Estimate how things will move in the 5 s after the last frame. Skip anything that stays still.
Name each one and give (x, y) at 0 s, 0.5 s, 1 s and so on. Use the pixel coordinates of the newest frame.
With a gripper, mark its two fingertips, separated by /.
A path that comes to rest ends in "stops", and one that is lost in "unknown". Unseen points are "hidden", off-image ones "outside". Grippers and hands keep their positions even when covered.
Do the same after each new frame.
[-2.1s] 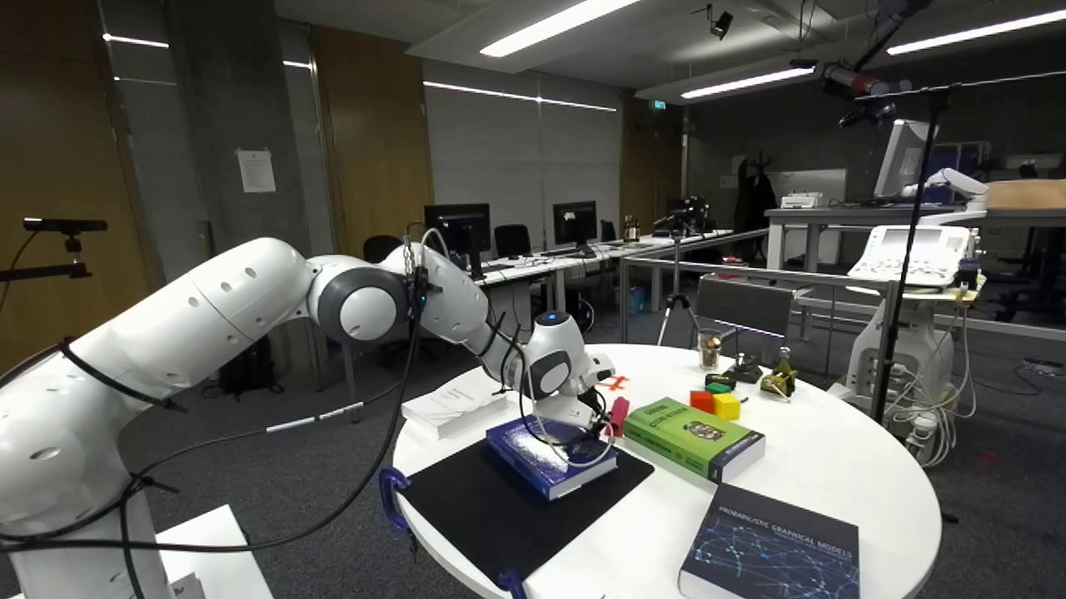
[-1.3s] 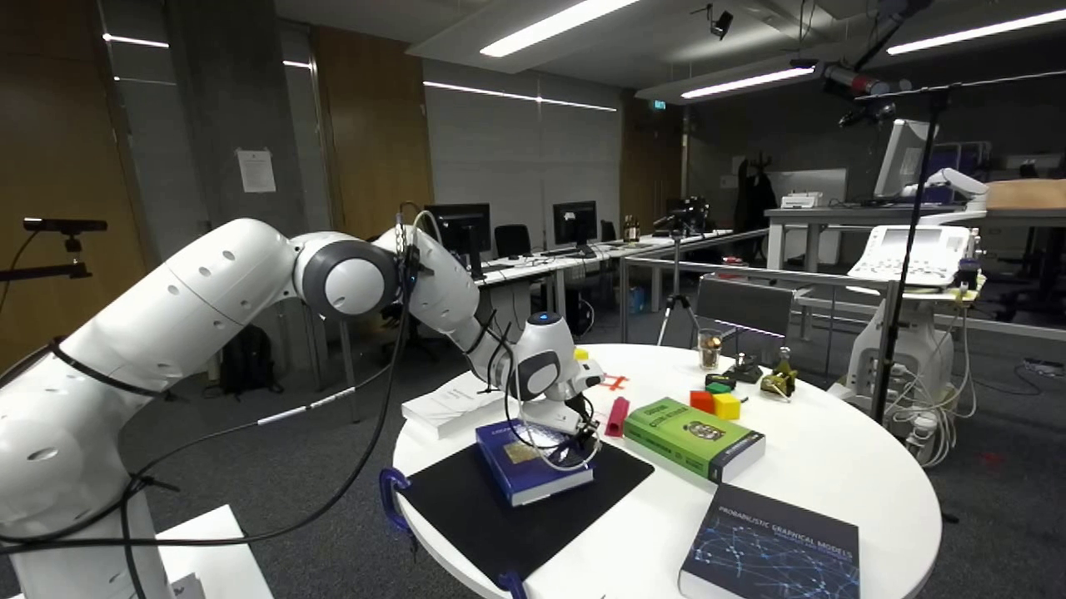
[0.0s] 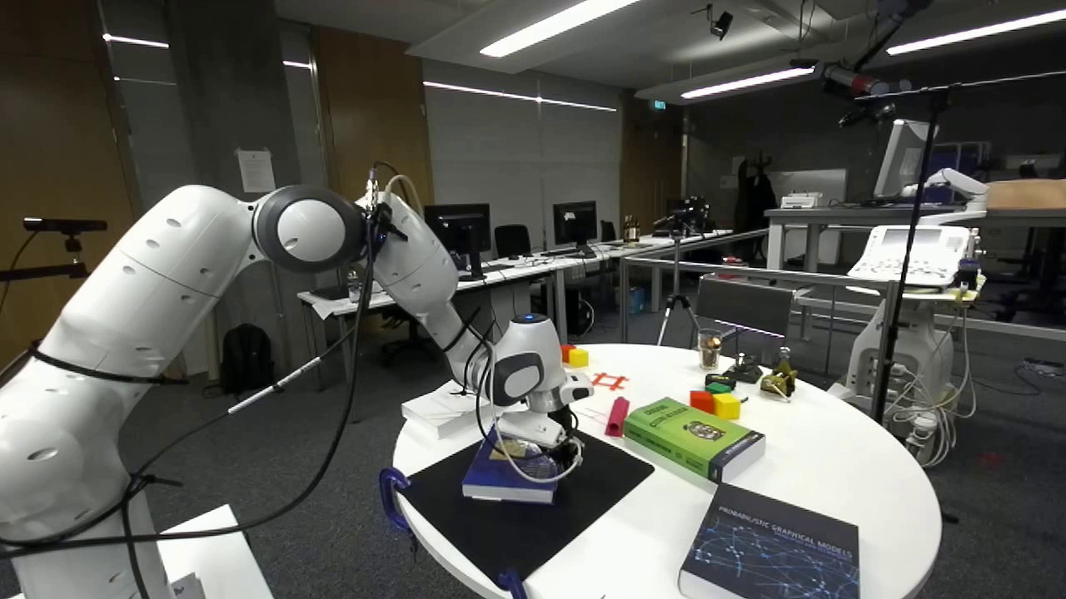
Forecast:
gripper: (568, 476)/(567, 475) (556, 466)/(556, 466) (553, 472)/(552, 471) (561, 485)/(561, 485) (557, 479)/(557, 479) (553, 479)/(553, 479) (548, 468)/(547, 468) (545, 466)/(544, 466) (537, 461)/(537, 461) (534, 452)/(534, 452) (544, 408)/(544, 408)

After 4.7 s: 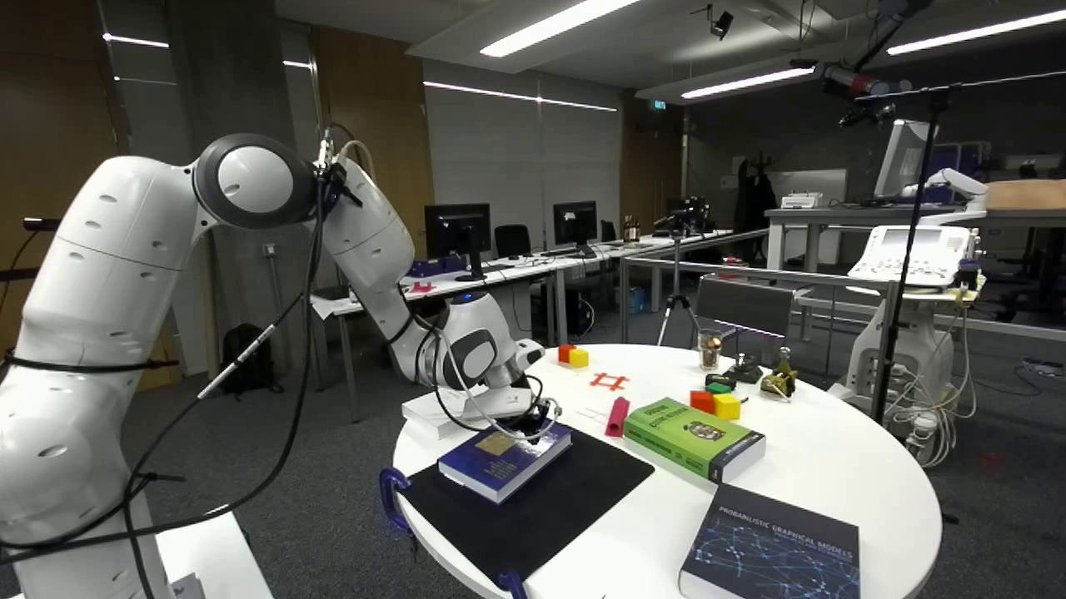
gripper: (537, 441)/(536, 441) (545, 394)/(545, 394) (529, 365)/(529, 365) (516, 363)/(516, 363) (522, 366)/(521, 366) (521, 368)/(521, 368) (497, 366)/(497, 366) (489, 381)/(488, 382) (495, 398)/(495, 398) (497, 405)/(497, 405) (499, 412)/(499, 412)

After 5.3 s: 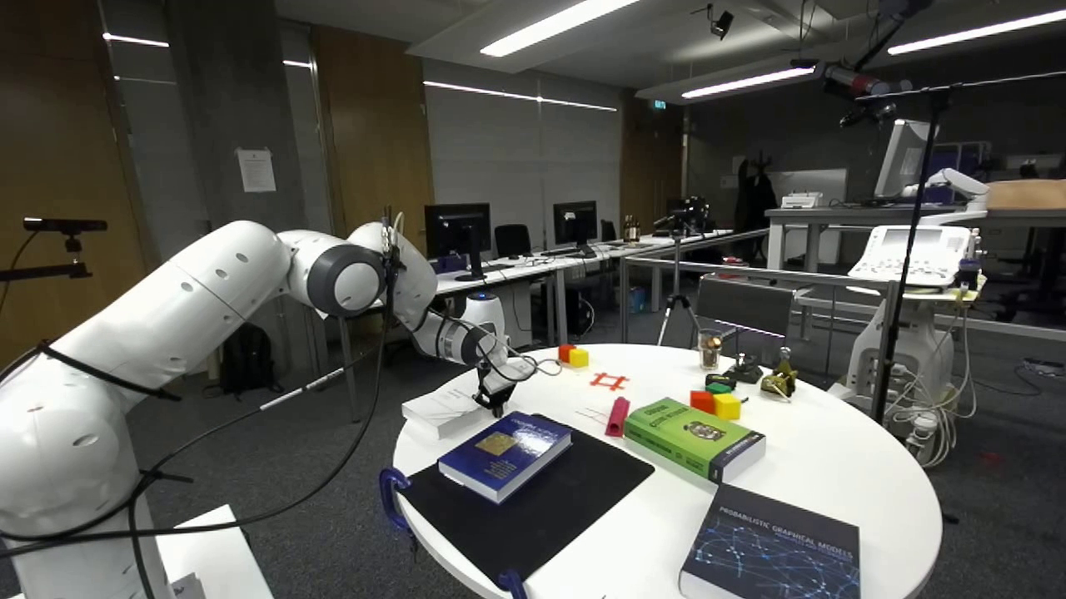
gripper: (499, 416)/(499, 417) (501, 423)/(500, 423) (505, 424)/(504, 424) (506, 425)/(506, 425) (505, 426)/(505, 426) (503, 428)/(503, 428) (507, 436)/(507, 436) (509, 440)/(508, 440) (501, 443)/(500, 443) (487, 448)/(487, 448) (478, 453)/(477, 453)

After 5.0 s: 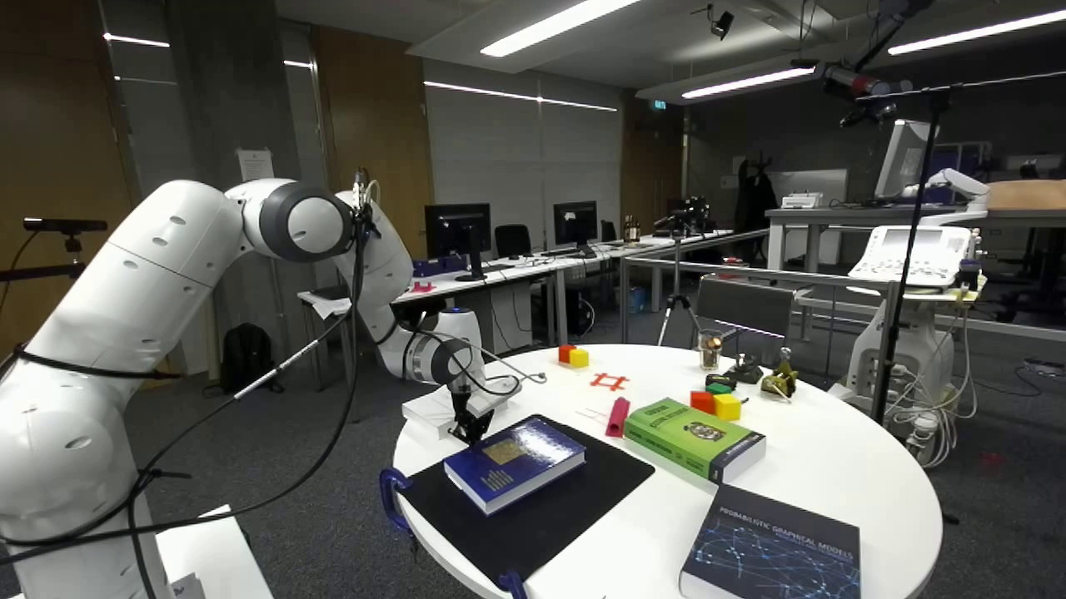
blue hardcover book with gold emblem: (515, 464) (515, 465) (516, 466) (519, 467) (526, 469) (532, 471) (536, 472) (538, 473) (547, 477) (559, 484) (564, 487)
gripper: (478, 453)/(477, 453) (474, 457)/(474, 457) (474, 458)/(474, 459) (477, 460)/(477, 460) (487, 464)/(487, 464) (498, 460)/(498, 460) (509, 449)/(509, 449) (509, 456)/(509, 456) (516, 459)/(516, 459) (528, 464)/(528, 464) (543, 449)/(542, 449)

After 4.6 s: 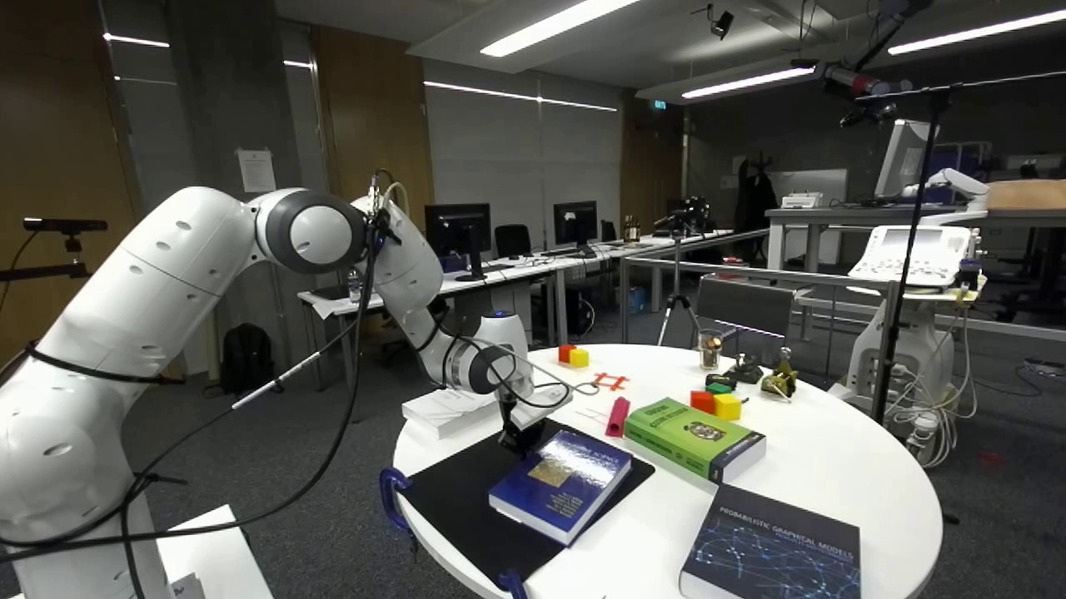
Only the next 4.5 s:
gripper: (530, 463)/(530, 463) (546, 448)/(545, 448) (538, 467)/(537, 467) (516, 465)/(515, 466) (487, 431)/(487, 431) (457, 395)/(457, 395) (432, 385)/(432, 385) (419, 390)/(413, 388) stops

